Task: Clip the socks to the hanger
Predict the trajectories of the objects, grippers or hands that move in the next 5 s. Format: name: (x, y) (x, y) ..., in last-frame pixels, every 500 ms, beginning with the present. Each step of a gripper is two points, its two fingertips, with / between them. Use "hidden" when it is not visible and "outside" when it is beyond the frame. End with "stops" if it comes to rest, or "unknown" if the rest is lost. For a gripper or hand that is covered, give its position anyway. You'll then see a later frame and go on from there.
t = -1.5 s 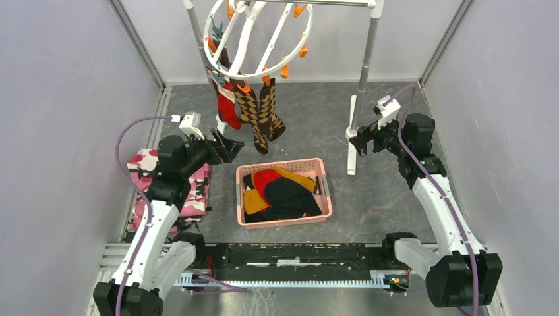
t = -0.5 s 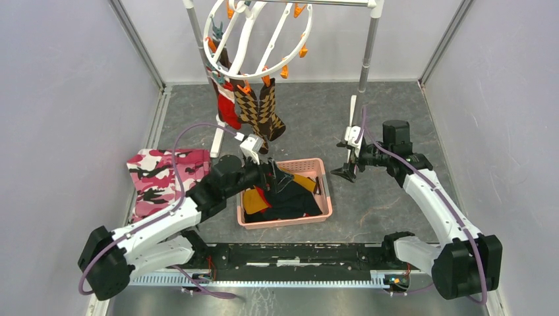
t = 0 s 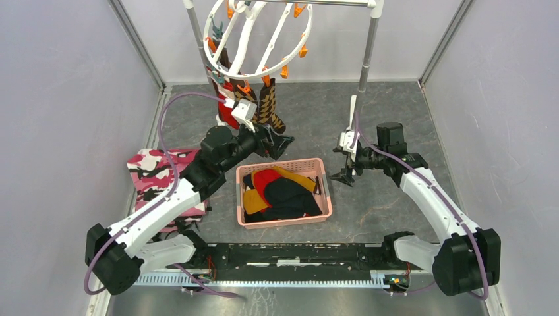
black sock: (293, 196) (293, 196) (293, 196) (293, 196) (297, 185) (301, 175) (302, 175) (300, 175) (300, 172) (299, 178) (297, 191)
robot's left gripper: (274, 129)/(293, 137) (273, 141)/(288, 150) (264, 166)/(278, 173) (256, 165)/(271, 171) (258, 167)/(272, 174) (271, 169)/(280, 183) (276, 176)/(283, 191) (287, 179)/(295, 194) (301, 175)/(303, 179) (303, 180)/(303, 180) (300, 187)/(300, 187)
robot's right gripper: (329, 177)/(333, 152) (324, 183)/(325, 157) (303, 197)/(301, 181) (297, 193)/(298, 183) (296, 183)/(296, 183) (305, 167)/(305, 167) (306, 165)/(306, 165) (305, 165)/(305, 164) (306, 164)/(306, 163) (312, 161)/(312, 158) (315, 167)/(316, 151)

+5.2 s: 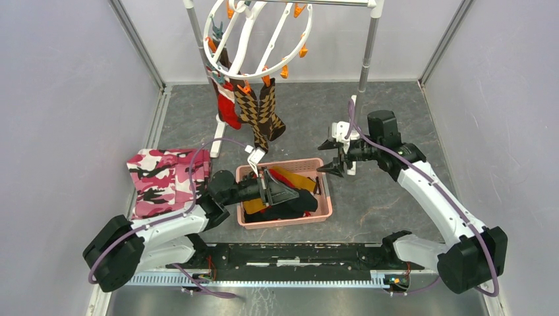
black sock: (297, 199) (295, 190) (294, 184) (294, 186) (294, 187) (294, 187) (291, 185) (290, 185) (298, 183) (302, 180) (302, 181)
robot's left gripper: (299, 194)/(299, 194) (296, 183)/(296, 183) (292, 174)/(292, 174) (292, 174)/(292, 174) (295, 176)/(295, 176) (297, 175)/(297, 175) (296, 172)/(296, 172) (295, 174)/(294, 171) (272, 174)/(277, 183) (276, 179)/(285, 201) (283, 174)/(294, 197)
robot's right gripper: (317, 169)/(318, 149) (320, 191)/(314, 165) (313, 188)/(309, 163) (313, 184)/(311, 160) (312, 186)/(309, 164) (310, 190)/(306, 169) (308, 188)/(305, 176) (305, 184)/(305, 184) (310, 173)/(310, 173) stops

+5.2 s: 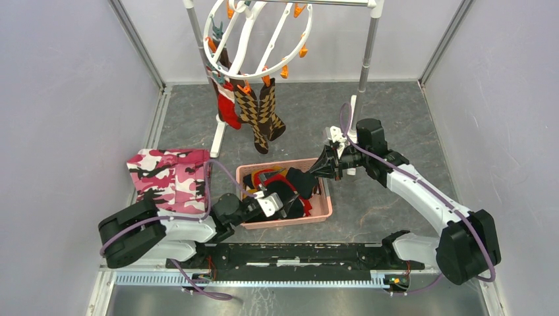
black sock: (302, 182) (300, 182) (301, 183) (293, 177) (294, 179) (296, 180) (297, 179) (299, 179) (307, 176) stops
robot's left gripper: (287, 169)/(299, 191) (294, 170)/(301, 182) (297, 179)/(297, 179) (287, 171)/(287, 171) (293, 176)/(293, 176) (293, 175)/(293, 175) (292, 173)/(292, 173) (288, 172)/(290, 175) (274, 164)/(283, 177) (261, 156)/(276, 166) (252, 139)/(266, 147)
robot's right gripper: (305, 174)/(305, 174) (305, 175)/(305, 175) (307, 177)/(307, 177) (312, 186)/(309, 167) (304, 174)/(301, 154) (301, 170)/(300, 165) (300, 171)/(300, 171) (303, 169)/(303, 169) (311, 163)/(311, 163) (314, 162)/(314, 162) (316, 162)/(316, 162)

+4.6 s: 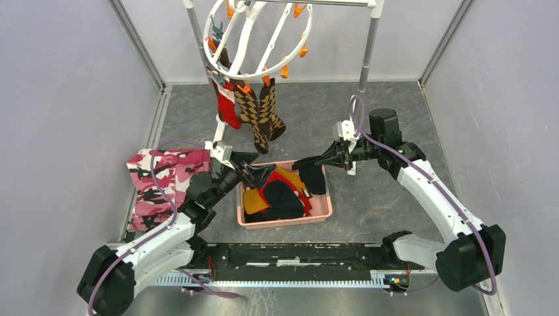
brown argyle sock: (271, 112) (271, 112) (271, 112) (272, 111) (270, 112) (257, 115) (241, 117) (229, 113) (221, 108) (223, 103) (224, 99)
brown argyle sock: (252, 116) (252, 116) (252, 116) (255, 115) (255, 117) (246, 117) (233, 113) (223, 108) (216, 103) (218, 98) (219, 94)
red Christmas sock: (227, 105) (227, 105) (227, 104) (227, 104) (227, 102) (223, 97) (218, 92) (226, 92) (230, 92) (225, 92) (222, 92)
robot's left gripper: (259, 153)/(274, 163) (251, 134)/(265, 142) (252, 110)/(263, 115) (258, 104)/(265, 106) (264, 103)/(264, 103) (251, 106)/(251, 106) (231, 102)/(231, 102) (219, 96)/(219, 96) (209, 79)/(209, 79) stops

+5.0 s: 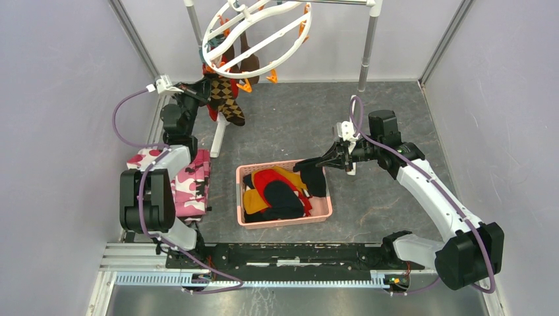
black sock: (311, 175) (311, 175) (311, 175) (305, 169) (297, 163) (290, 168) (283, 174) (277, 176) (272, 176) (272, 173) (270, 171)
brown argyle sock: (224, 100) (231, 113) (240, 123) (241, 119) stops
brown argyle sock: (219, 94) (224, 104) (230, 113) stops
robot's left gripper: (209, 77)/(209, 77) (211, 90)/(215, 88) (208, 112)/(217, 112) (223, 123)/(230, 129) (264, 144)/(272, 166) (271, 153)/(275, 163) (272, 160)/(272, 160) (262, 162)/(262, 162) (261, 155)/(261, 155) (262, 152)/(262, 152) (257, 152)/(257, 152)
robot's right gripper: (316, 163)/(316, 163) (316, 163)/(316, 163) (316, 163)/(316, 163) (316, 162)/(316, 162) (299, 152)/(299, 152) (288, 161)/(288, 161) (287, 162)/(287, 159) (287, 147)/(286, 116) (285, 141)/(283, 110) (282, 138)/(283, 107) (263, 135)/(271, 104)

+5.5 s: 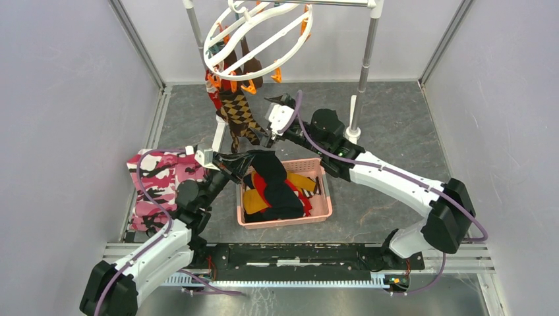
black sock: (268, 168) (267, 168) (268, 171) (273, 174) (275, 172) (278, 173) (280, 174) (286, 178) stops
robot's left gripper: (254, 151)/(254, 151) (251, 150)/(251, 150) (255, 153)/(255, 153) (265, 152)/(265, 152) (265, 150)/(265, 150) (272, 153)/(272, 153) (272, 151)/(272, 151) (255, 143)/(266, 153) (245, 123)/(261, 123) (234, 107)/(248, 100) (243, 100)/(258, 92)
robot's right gripper: (252, 126)/(265, 98) (244, 111)/(259, 89) (255, 128)/(266, 99) (299, 162)/(292, 132) (299, 188)/(292, 160) (286, 176)/(285, 156) (284, 163)/(284, 163) (290, 170)/(290, 170) stops

